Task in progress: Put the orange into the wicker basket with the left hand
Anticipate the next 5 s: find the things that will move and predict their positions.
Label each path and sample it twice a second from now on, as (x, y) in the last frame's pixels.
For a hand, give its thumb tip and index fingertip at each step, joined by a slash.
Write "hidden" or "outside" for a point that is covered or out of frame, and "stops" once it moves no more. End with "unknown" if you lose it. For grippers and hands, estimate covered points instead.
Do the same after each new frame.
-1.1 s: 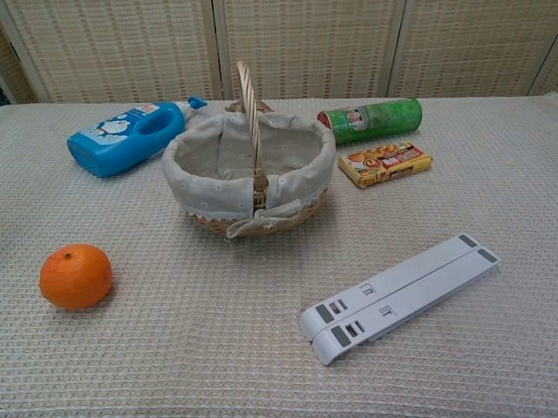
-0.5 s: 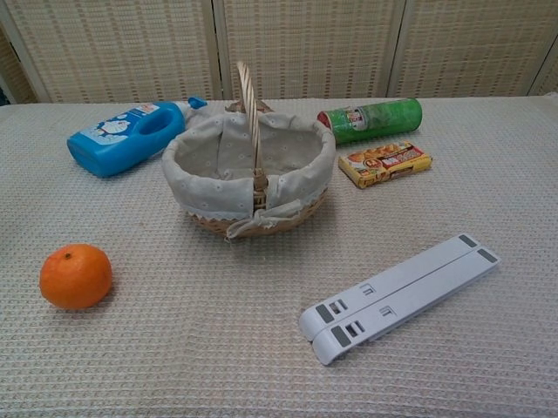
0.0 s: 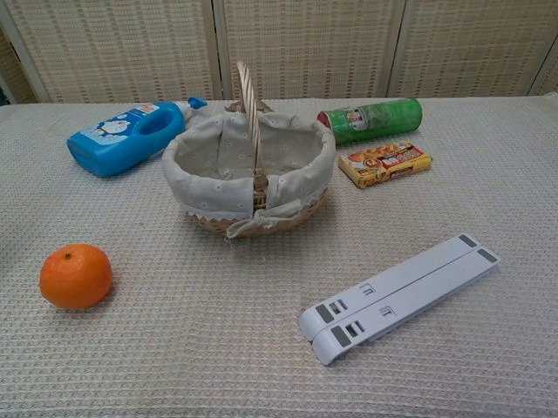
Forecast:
orange: (76, 276) (76, 276) (76, 276) (75, 278) (67, 286) (61, 249) (75, 133) (158, 107) (227, 119) (232, 175) (224, 179)
cloth-lined wicker basket: (249, 169) (249, 169) (249, 169) (249, 169) (249, 169) (249, 169) (249, 169) (249, 169) (266, 162) (259, 162) (254, 164)
left robot hand: outside (3, 244)/(41, 157) (51, 280)/(98, 195) (81, 300)/(125, 214) (105, 305)/(137, 243) (116, 251)/(133, 222) (130, 137)/(144, 109) (207, 111)/(218, 86) (275, 121)/(284, 92) (252, 131)/(264, 87) (136, 85)/(157, 57)

